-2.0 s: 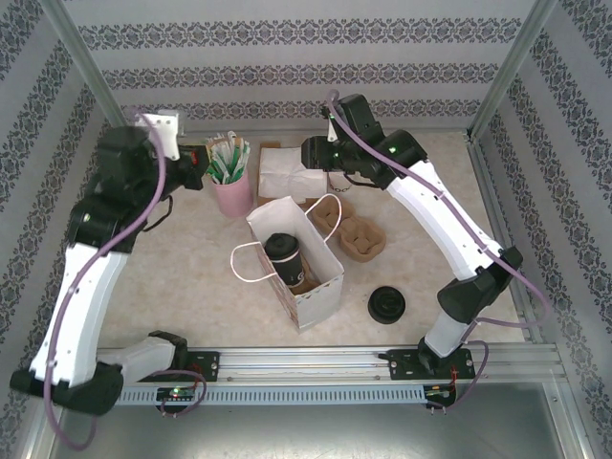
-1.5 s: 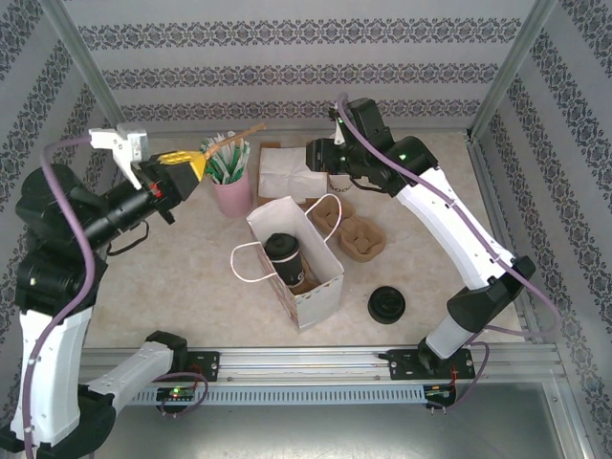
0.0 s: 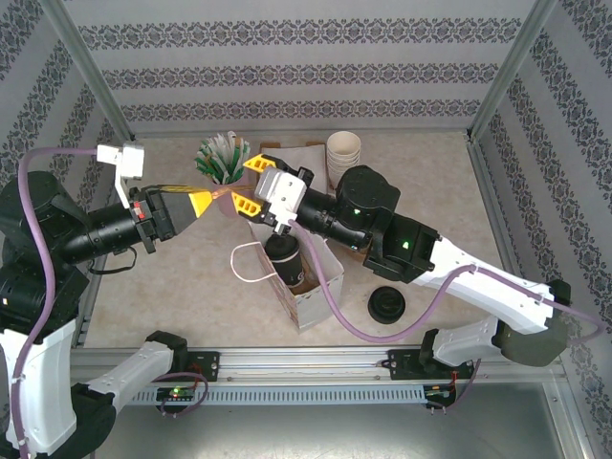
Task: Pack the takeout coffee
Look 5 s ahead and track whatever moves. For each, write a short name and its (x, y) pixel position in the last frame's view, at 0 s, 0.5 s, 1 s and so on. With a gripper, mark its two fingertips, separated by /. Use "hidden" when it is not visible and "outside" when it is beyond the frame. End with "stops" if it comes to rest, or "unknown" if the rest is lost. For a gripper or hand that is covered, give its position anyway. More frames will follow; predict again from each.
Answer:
brown wrapped straw: (238, 187) (239, 186) (240, 186) (272, 218) (280, 243) (282, 266) stops
robot's left gripper: (212, 193)/(212, 193) (213, 190)/(213, 190) (209, 179)/(214, 185) (199, 156)/(211, 155) (201, 167)/(213, 158) (205, 170)/(216, 159) (224, 170)/(234, 160) (228, 182)/(240, 172) (233, 185)/(244, 175) stops
robot's right gripper: (233, 194)/(244, 168) (224, 193)/(232, 174) (221, 192)/(221, 190) (266, 210)/(267, 209) (271, 230)/(272, 230) (279, 223)/(295, 208) (310, 128)/(328, 123) (290, 140)/(300, 139) (281, 167)/(293, 164) (287, 174)/(303, 172) (295, 181)/(310, 178)

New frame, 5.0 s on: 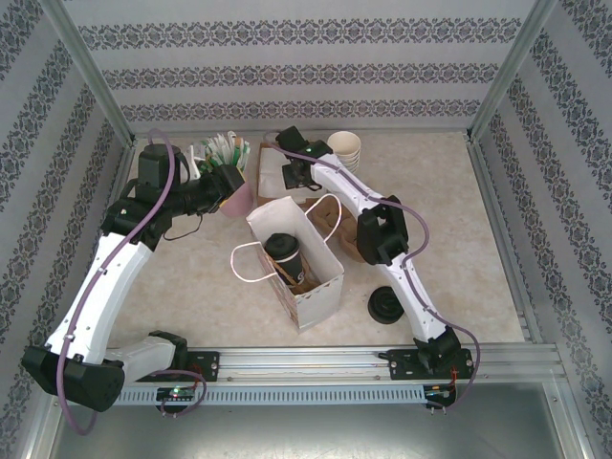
white paper napkin: (293, 173) (290, 168) (281, 124) (275, 118) (278, 170) (281, 222) (280, 236) (286, 246) (289, 248) (292, 250) (295, 251)
robot's left gripper: (234, 189)/(245, 179) (235, 187)/(245, 177) (228, 172)/(240, 166) (219, 148)/(235, 142) (204, 150)/(222, 144) (207, 167)/(224, 159) (210, 178)/(226, 169) (213, 184)/(228, 175) (213, 185)/(228, 175) (212, 185)/(228, 175) (200, 176)/(218, 163)
robot's right gripper: (295, 181)/(310, 178) (304, 176)/(304, 176) (296, 107)/(296, 107) (291, 125)/(291, 125) (310, 198)/(311, 198) (299, 228)/(300, 227) (296, 246)/(296, 245) (298, 246)/(299, 246) (297, 255)/(297, 254) (285, 244)/(295, 231) (304, 188)/(334, 167)

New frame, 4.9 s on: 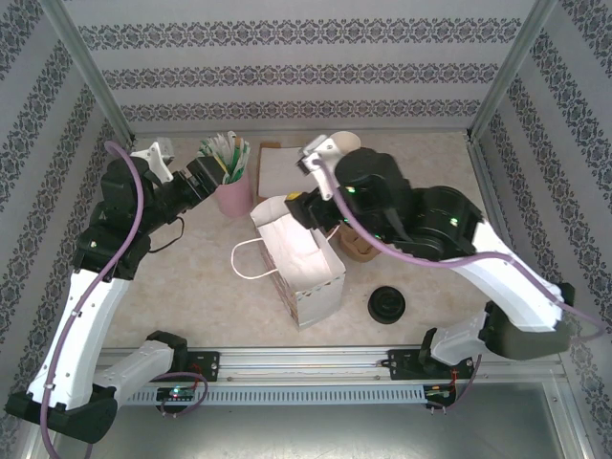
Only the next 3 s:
robot's left gripper: (206, 178)/(222, 165) (154, 185)/(190, 168) (143, 223)/(178, 212) (157, 229)/(190, 221) (172, 217)/(206, 213) (175, 216)/(208, 214) (178, 215)/(211, 214)
robot's right gripper: (292, 196)/(316, 176) (415, 160)/(458, 165) (405, 218)/(440, 222) (392, 213)/(426, 215) (377, 213)/(409, 208) (390, 211)/(424, 209) (396, 211)/(428, 211)

